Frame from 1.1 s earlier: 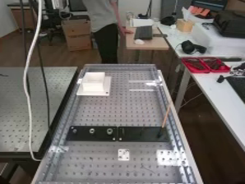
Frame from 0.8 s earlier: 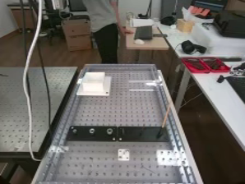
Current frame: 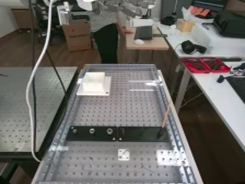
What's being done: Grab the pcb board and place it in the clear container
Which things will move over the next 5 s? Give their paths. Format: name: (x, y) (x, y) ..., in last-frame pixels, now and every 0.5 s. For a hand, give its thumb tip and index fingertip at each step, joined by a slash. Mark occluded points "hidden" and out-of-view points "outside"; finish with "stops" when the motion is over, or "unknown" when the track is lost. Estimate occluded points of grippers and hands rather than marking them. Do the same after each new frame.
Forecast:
five-fingered robot hand: outside (132, 15)/(154, 23) (132, 47)/(151, 52) (132, 78)/(148, 84) (131, 98)/(148, 114) (133, 108)/(153, 124) (135, 112)/(156, 127) (135, 113)/(155, 128) (136, 114)/(155, 129) (137, 116)/(156, 130) (137, 118)/(157, 131)
human hand in black glove on the left: outside outside outside (118, 18)/(124, 21) (120, 25)/(125, 28) (121, 29)/(127, 32) (121, 30)/(127, 33) (121, 31)/(127, 33) (121, 31)/(128, 34) (122, 33)/(128, 35) (122, 33)/(128, 36)

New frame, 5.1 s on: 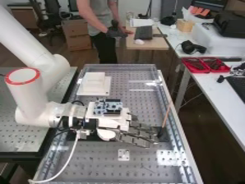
five-fingered robot hand: (137, 118)/(157, 131) (137, 109)/(158, 122) (136, 74)/(157, 80) (144, 48)/(159, 51) (149, 62)/(162, 64) (152, 66)/(161, 71) (151, 58)/(162, 63) (140, 37)/(160, 44) (133, 24)/(157, 31) (131, 17)/(157, 24) (131, 15)/(157, 21)
human hand in black glove on the left: (122, 33)/(128, 36) (121, 24)/(127, 26) (123, 12)/(129, 13) (126, 14)/(132, 15) (127, 18)/(133, 19) (127, 17)/(132, 19) (126, 14)/(131, 15) outside outside outside outside
bare human hand on the right: (126, 35)/(134, 33) (125, 35)/(133, 33) (125, 36)/(133, 33) (125, 36)/(134, 33) (125, 36)/(133, 33) (127, 34)/(135, 31) (133, 33)/(140, 30) (136, 32)/(144, 30) outside outside outside

